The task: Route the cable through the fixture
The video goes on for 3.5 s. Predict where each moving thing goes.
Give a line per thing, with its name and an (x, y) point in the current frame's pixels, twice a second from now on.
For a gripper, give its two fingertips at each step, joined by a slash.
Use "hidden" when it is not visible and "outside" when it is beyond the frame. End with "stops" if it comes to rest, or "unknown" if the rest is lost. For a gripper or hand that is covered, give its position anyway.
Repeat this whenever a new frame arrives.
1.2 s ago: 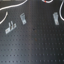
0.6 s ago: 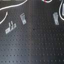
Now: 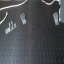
white cable with red marker: (59, 4) (58, 8) (56, 11) (53, 12) (54, 12) (53, 13) (53, 13) (53, 14)
robot gripper: (61, 5)/(60, 4) (59, 10)/(57, 9) (56, 15)/(55, 14) (53, 16)/(52, 15) (54, 16)/(53, 15) (54, 17)/(52, 16) (53, 17)/(51, 16) (52, 17)/(51, 16)

